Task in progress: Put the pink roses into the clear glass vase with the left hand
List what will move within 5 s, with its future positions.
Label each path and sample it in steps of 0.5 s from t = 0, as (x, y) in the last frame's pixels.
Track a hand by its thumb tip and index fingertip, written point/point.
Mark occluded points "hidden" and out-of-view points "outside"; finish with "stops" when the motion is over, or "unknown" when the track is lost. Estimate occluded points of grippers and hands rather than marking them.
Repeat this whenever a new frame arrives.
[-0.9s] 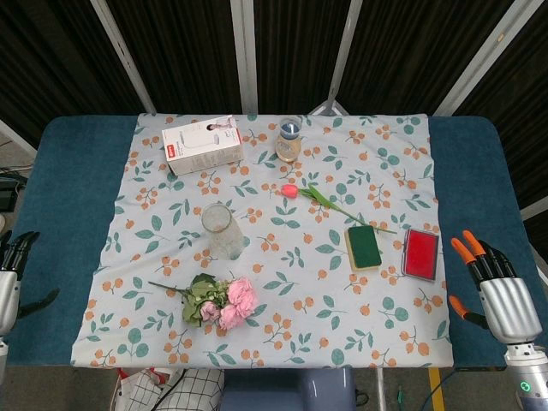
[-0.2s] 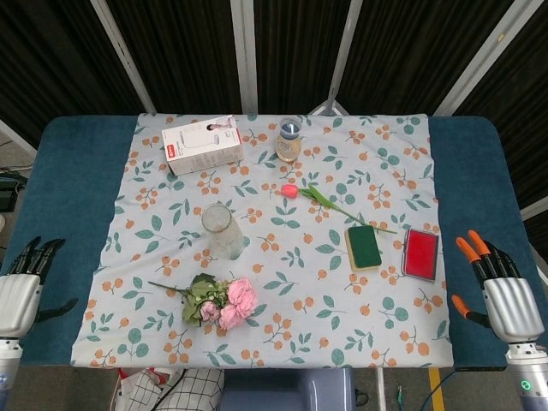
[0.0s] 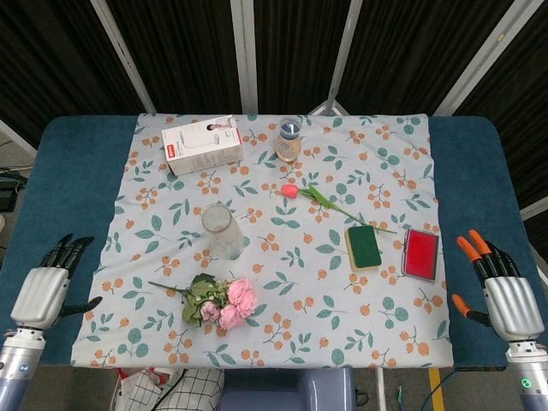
pink rose bouquet: (216, 301) (216, 301) (216, 301) (218, 301) (224, 305) (238, 294) (246, 262) (242, 202) (238, 179) (253, 197) (253, 203)
left robot hand: (101, 298)/(93, 238) (171, 318)/(187, 257) (203, 325)/(227, 269) (219, 328)/(249, 274) (230, 316)/(251, 278) (232, 307)/(258, 265) (228, 278)/(258, 226) (214, 224)/(244, 157) (212, 198)/(238, 135) (234, 211)/(258, 156) (239, 216)/(248, 154)
right robot hand: (454, 296)/(459, 238) (456, 295)/(462, 238) (462, 293)/(471, 235) (466, 292)/(477, 234) (467, 292)/(478, 233) (464, 293)/(475, 234) (460, 294)/(469, 236) (456, 294)/(463, 237) (458, 293)/(466, 235) (463, 291)/(473, 234) (467, 291)/(478, 234)

